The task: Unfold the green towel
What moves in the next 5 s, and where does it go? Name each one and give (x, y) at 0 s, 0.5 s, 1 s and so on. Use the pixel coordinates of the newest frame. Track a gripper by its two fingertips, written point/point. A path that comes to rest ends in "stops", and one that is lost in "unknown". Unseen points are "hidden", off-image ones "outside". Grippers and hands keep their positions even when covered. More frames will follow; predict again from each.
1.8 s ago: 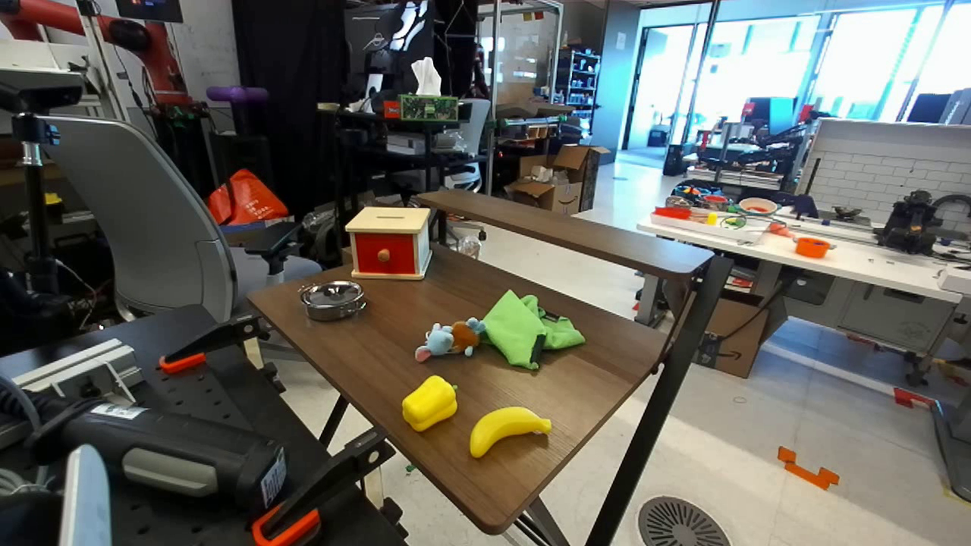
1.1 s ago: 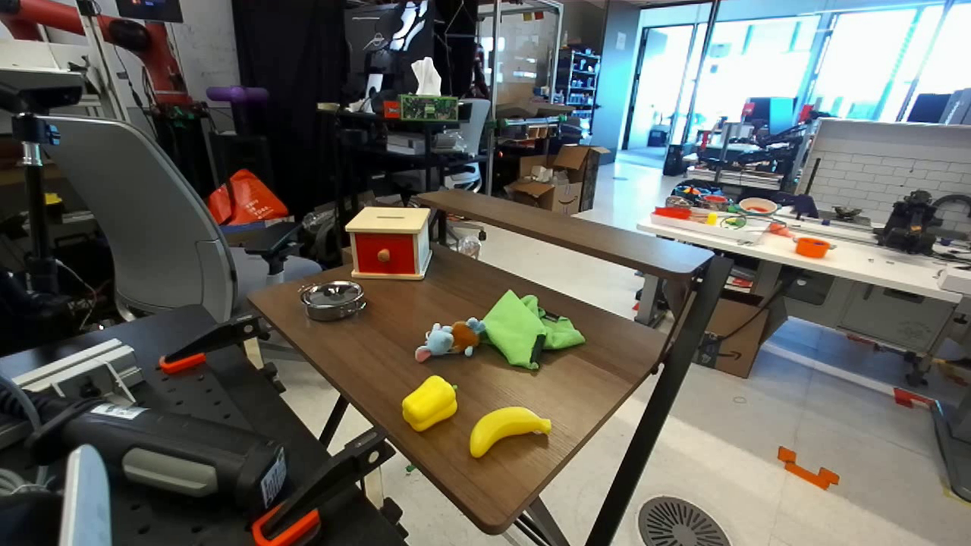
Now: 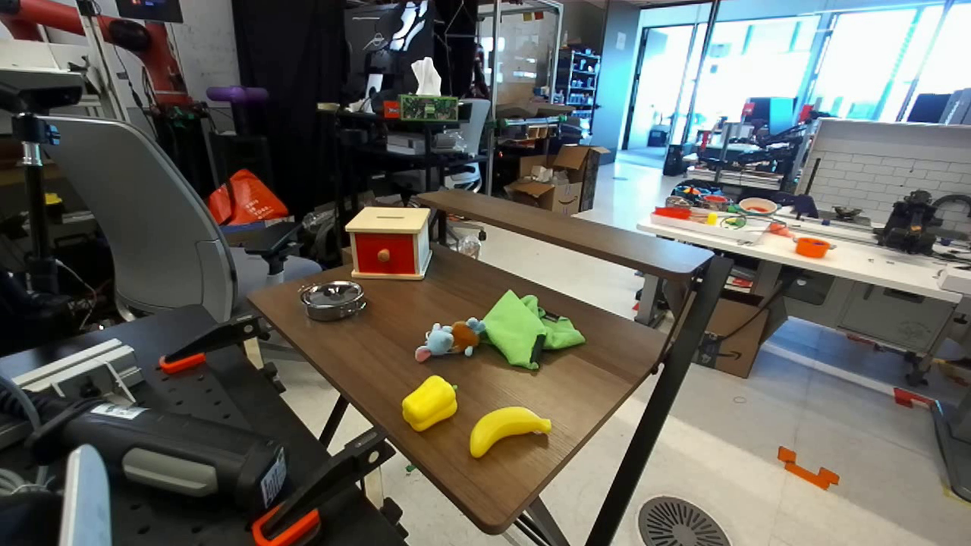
gripper: outside outside (378, 45)/(323, 54) (492, 159)/(436, 151) (542, 255)/(487, 231) (555, 318)/(505, 285) (564, 361)/(518, 330) (567, 377)/(519, 355) (567, 378)/(527, 361) (562, 371)/(548, 366) (562, 352)/(561, 352)

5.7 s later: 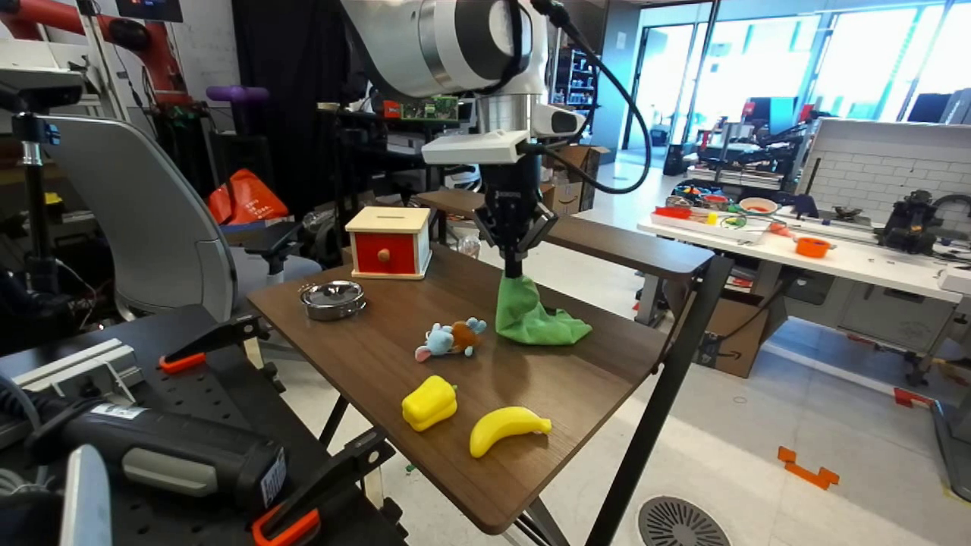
green towel: (536, 315) (521, 314) (512, 315) (499, 314) stops
gripper: (519, 278)/(518, 278) (455, 286)/(454, 286) (437, 298)/(436, 298) (418, 310)/(417, 310) (424, 313)/(406, 310) (438, 297)/(394, 289) (460, 250)/(412, 245) (546, 257)/(495, 246) (586, 300)/(537, 280) (583, 341)/(537, 317) (589, 354)/(551, 333)

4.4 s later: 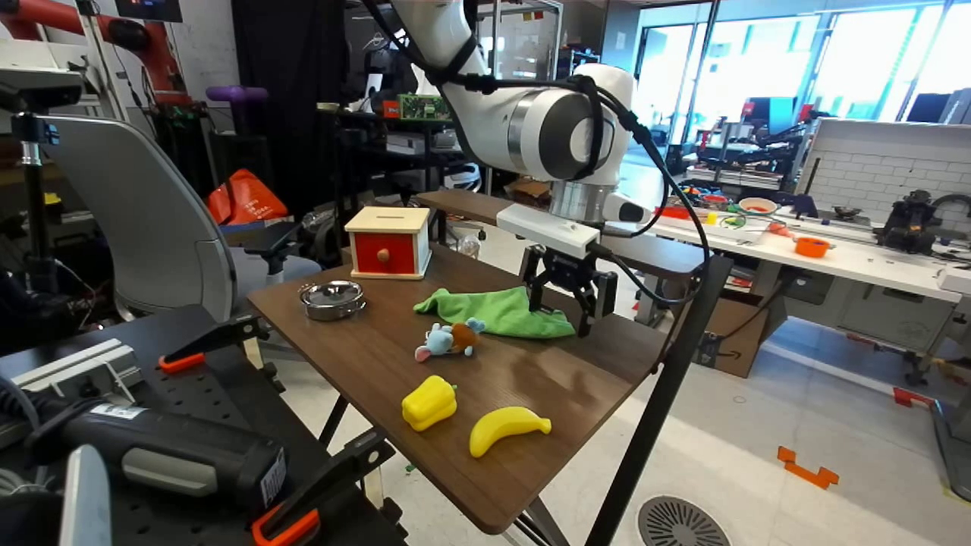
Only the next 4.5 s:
green towel: (499, 314) (499, 314) (506, 316) (512, 318) (505, 313) (496, 308) (486, 302) (475, 302) stops
gripper: (582, 336)/(537, 313) (590, 351)/(548, 327) (588, 356)/(554, 337) (575, 348)/(567, 343) (575, 332)/(574, 332) (557, 285)/(556, 284) (491, 287)/(490, 286) (460, 297)/(459, 297) (461, 311)/(457, 310) (475, 308)/(449, 305)

